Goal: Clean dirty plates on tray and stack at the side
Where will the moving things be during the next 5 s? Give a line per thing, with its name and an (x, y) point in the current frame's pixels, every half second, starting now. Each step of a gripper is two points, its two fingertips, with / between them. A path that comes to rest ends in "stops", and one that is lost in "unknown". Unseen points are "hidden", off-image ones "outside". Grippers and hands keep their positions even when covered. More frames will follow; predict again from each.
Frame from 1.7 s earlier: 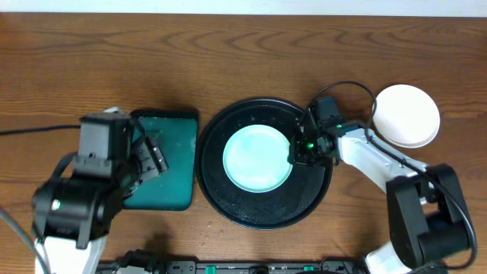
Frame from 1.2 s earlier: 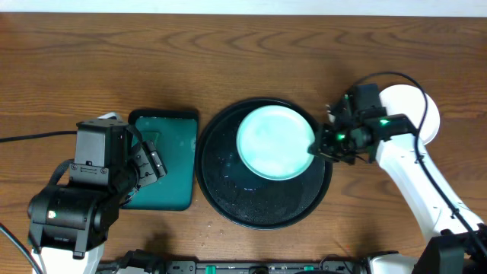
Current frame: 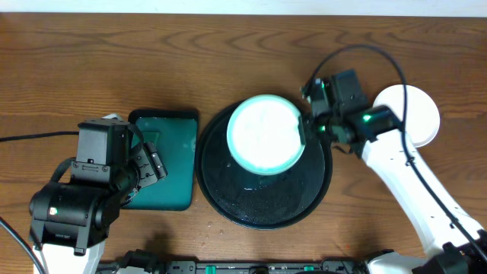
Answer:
mint green plate: (266, 135) (265, 131) (264, 126) (271, 130) (269, 133) (265, 133) (260, 133) (254, 136) (245, 148) (286, 110) (357, 93)
right gripper: (299, 129)/(302, 134) (286, 126)/(290, 129) (273, 122)/(277, 125) (277, 127)/(281, 130) (273, 131)/(277, 134) (270, 131)/(274, 134) (267, 129)/(270, 132) (263, 129)/(267, 132) (259, 136)/(263, 139) (312, 107)/(315, 110) (385, 101)/(388, 104)

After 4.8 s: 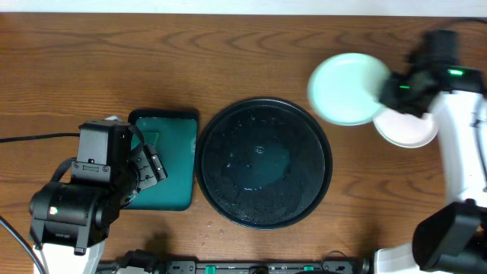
mint green plate: (349, 89) (369, 98) (388, 107) (400, 111) stops
left gripper: (124, 157)/(155, 164) (126, 154)/(157, 161) (128, 152)/(158, 159) (127, 151)/(157, 158) (120, 153)/(153, 158) (90, 182)/(135, 178) (70, 206)/(124, 197) (71, 211)/(125, 204) (85, 216)/(136, 210) (87, 182)/(137, 181) (85, 144)/(135, 145)
right gripper: (380, 94)/(383, 98) (392, 110)/(395, 114) (404, 127)/(407, 130) (410, 131)/(419, 138) (408, 117)/(428, 134) (410, 120)/(435, 137) (413, 126)/(437, 141) stops

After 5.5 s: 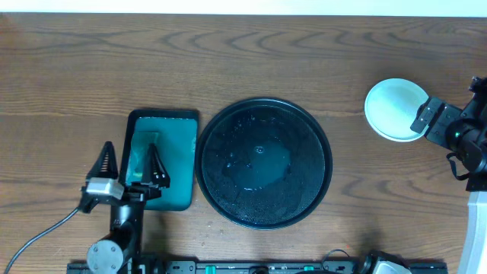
left gripper: (109, 141)/(152, 143) (126, 152)/(166, 151) stops
right gripper: (413, 126)/(437, 141) (413, 126)/(437, 141) (413, 126)/(437, 141) (413, 126)/(437, 141) (413, 126)/(437, 141) (397, 116)/(444, 115) (371, 140)/(415, 141) (354, 152)/(397, 150) (340, 157)/(382, 150) (334, 160)/(377, 150) (334, 160)/(377, 150)

